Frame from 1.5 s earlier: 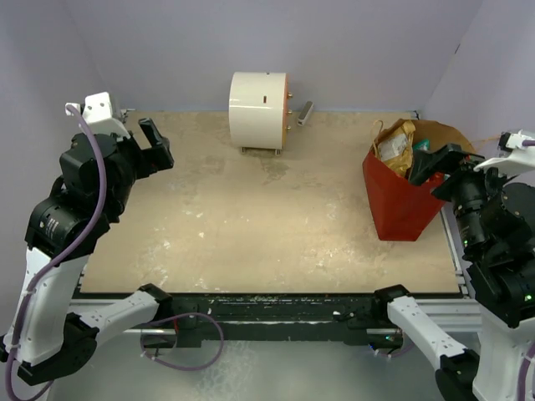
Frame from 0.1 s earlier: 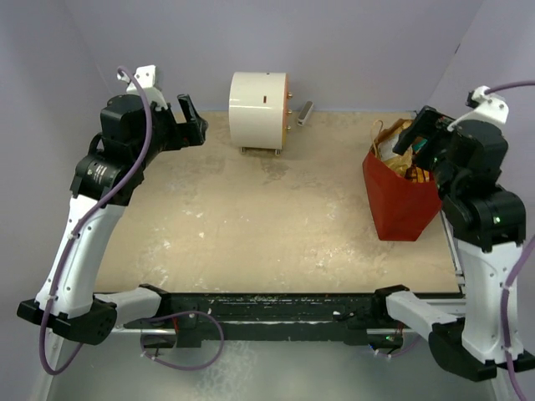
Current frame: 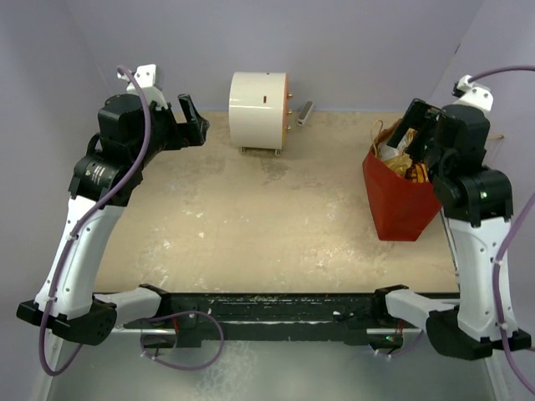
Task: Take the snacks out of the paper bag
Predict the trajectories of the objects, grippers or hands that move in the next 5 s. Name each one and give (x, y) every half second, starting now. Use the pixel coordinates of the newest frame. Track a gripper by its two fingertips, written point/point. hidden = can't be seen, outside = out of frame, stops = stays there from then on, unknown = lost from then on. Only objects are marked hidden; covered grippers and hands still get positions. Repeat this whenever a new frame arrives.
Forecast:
red paper bag: (412, 175) (412, 175) (412, 175) (412, 175) (397, 178) (344, 188) (328, 191) stops
tan and blue chip bag: (396, 154) (396, 154) (396, 154) (395, 154) (378, 158) (323, 172) (309, 178) (302, 177) stops
orange Kettle chip bag: (420, 172) (420, 172) (420, 172) hidden hidden (349, 182) (333, 188) stops
robot's left gripper: (174, 124)/(207, 122) (178, 122)/(210, 120) (185, 123)/(215, 122) (189, 122)/(219, 119) (194, 122)/(222, 117) (204, 134)/(229, 125) (225, 143)/(245, 134) (262, 160)/(282, 156) (250, 162)/(273, 157) (269, 168)/(277, 166) (277, 165)/(279, 165)
robot's right gripper: (399, 128)/(436, 143) (382, 126)/(419, 135) (358, 126)/(385, 131) (360, 133)/(367, 134) (332, 148)/(332, 148) (264, 167)/(265, 167) (271, 171)/(295, 164) (293, 160)/(324, 154) (332, 144)/(367, 146) (379, 148)/(410, 158) (375, 141)/(393, 148)

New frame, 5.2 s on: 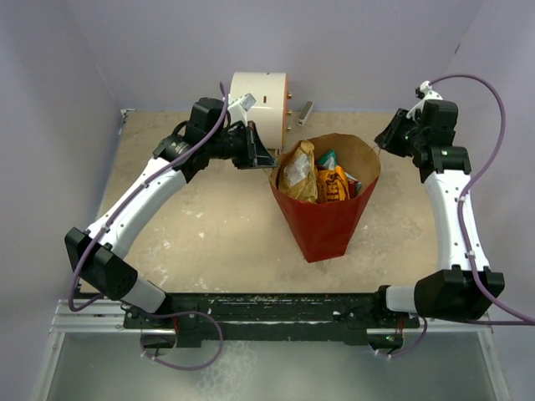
red paper bag: (325, 191) (323, 191) (284, 187) (264, 192) (252, 195) (253, 196) (255, 196) stops
tan and blue chip bag: (298, 175) (296, 173) (266, 171) (245, 175) (233, 177) (234, 178) (237, 180) (237, 180) (238, 180) (245, 168) (279, 132)
orange Kettle chip bag: (331, 187) (329, 185) (295, 184) (272, 188) (258, 191) (260, 192) (263, 192) (263, 193) (264, 194) (266, 194) (257, 190)
red Doritos bag: (341, 197) (340, 197) (303, 195) (281, 199) (267, 202) stops
teal snack pouch: (336, 170) (335, 170) (308, 166) (290, 172) (278, 175) (279, 176) (281, 179) stops
robot's left gripper: (277, 163)/(277, 163) (273, 161)/(273, 161) (225, 155)/(225, 155) (208, 152)/(208, 152) (209, 157)/(209, 157) (215, 162)/(215, 162) (218, 159)/(218, 159) (218, 157)/(218, 157) (217, 158)/(217, 158) (214, 157)/(214, 157) (212, 160)/(212, 160)
robot's right gripper: (377, 138)/(383, 141) (371, 143)/(377, 145) (324, 151)/(324, 151) (311, 168)/(317, 168) (323, 156)/(354, 150) (269, 144)/(293, 146) (240, 158)/(264, 171) (233, 174)/(249, 182) (244, 177)/(244, 177) (247, 162)/(247, 162) (275, 122)/(275, 122)

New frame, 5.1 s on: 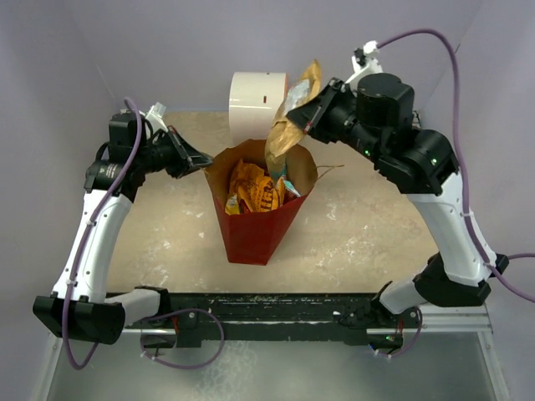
tan and blue chip bag: (291, 120) (363, 111) (409, 179) (390, 215) (389, 207) (388, 191) stops
robot's right gripper: (291, 112)/(291, 112) (365, 84)/(365, 84) (403, 153)/(403, 153) (391, 199)/(391, 199) (388, 167)/(389, 168) (364, 142)/(382, 154) (327, 140)/(347, 146) (280, 166)/(299, 164) (272, 186)/(287, 184) (276, 180)/(276, 180) (272, 166)/(272, 166)

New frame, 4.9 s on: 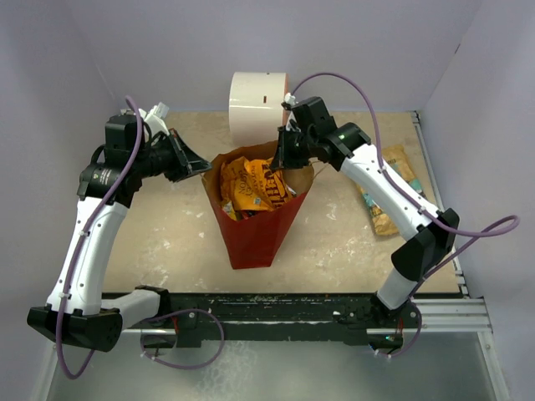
orange Kettle chip bag: (255, 184) (258, 174) (269, 143) (327, 105) (387, 142) (371, 142) (378, 166) (386, 181) (394, 186) stops
robot's left gripper: (211, 165)/(211, 165) (209, 166)/(209, 166) (207, 171)/(207, 171) (204, 175)/(204, 175) (206, 177)/(206, 177) (212, 178)/(212, 178) (213, 177)/(213, 177) (214, 175)/(214, 175) (213, 175)/(213, 175) (210, 174)/(210, 174) (204, 178)/(207, 176)
robot's right gripper: (272, 166)/(272, 166) (278, 158)/(278, 158) (297, 124)/(297, 124) (367, 76)/(367, 76) (399, 120)/(399, 120) (391, 116)/(391, 116) (414, 175)/(414, 175) (420, 198)/(420, 198) (420, 209)/(432, 223) (383, 155)/(405, 168) (312, 156)/(327, 165)

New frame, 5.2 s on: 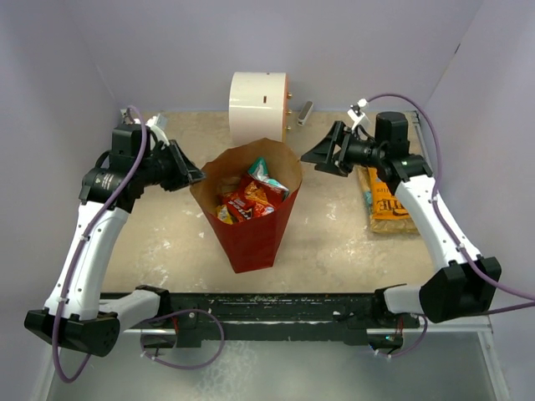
red paper bag: (247, 200) (248, 198) (235, 202) (223, 208) (224, 216) stops
red Doritos bag: (252, 200) (253, 199) (239, 201) (223, 207) (233, 218) (236, 220) (236, 221) (235, 221) stops
teal snack pouch: (265, 176) (265, 176) (252, 181) (237, 189) (245, 199) (247, 201) (247, 201) (247, 201) (247, 201) hidden hidden
robot's left gripper: (202, 177)/(205, 175) (199, 165)/(199, 165) (171, 134)/(171, 134) (210, 157)/(210, 157) (257, 183)/(257, 183) (253, 200)/(253, 200) (249, 188)/(249, 188) (254, 183)/(254, 183) (255, 182)/(255, 182) (254, 185)/(254, 185) (248, 184)/(248, 184)
robot's right gripper: (303, 157)/(314, 165) (300, 163)/(300, 163) (251, 184)/(251, 184) (267, 223)/(267, 223) (275, 251)/(276, 251) (283, 236)/(298, 231) (256, 211)/(269, 204) (247, 224)/(258, 219) (245, 226)/(253, 222) (232, 229)/(239, 225) (235, 226)/(236, 225)

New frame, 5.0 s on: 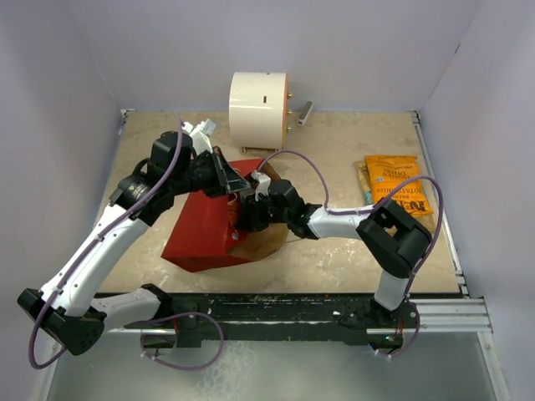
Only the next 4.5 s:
red Doritos bag: (231, 221) (234, 221) (237, 217) (252, 209) (276, 191) (319, 159) (367, 145) (391, 156) (394, 174) (396, 182)
robot's left gripper: (249, 184)/(249, 184) (234, 179)/(234, 179) (225, 177)/(225, 177) (220, 178)/(220, 178) (218, 178)/(218, 178) (217, 179)/(217, 179) (226, 179)/(226, 179) stops
robot's right gripper: (235, 226)/(236, 226) (236, 226)/(236, 226) (238, 218)/(238, 218) (258, 200)/(258, 200) (281, 181)/(281, 181) (334, 135)/(334, 135) (384, 119)/(384, 119) (405, 153)/(405, 153) (399, 193)/(399, 193) (401, 210)/(402, 211)

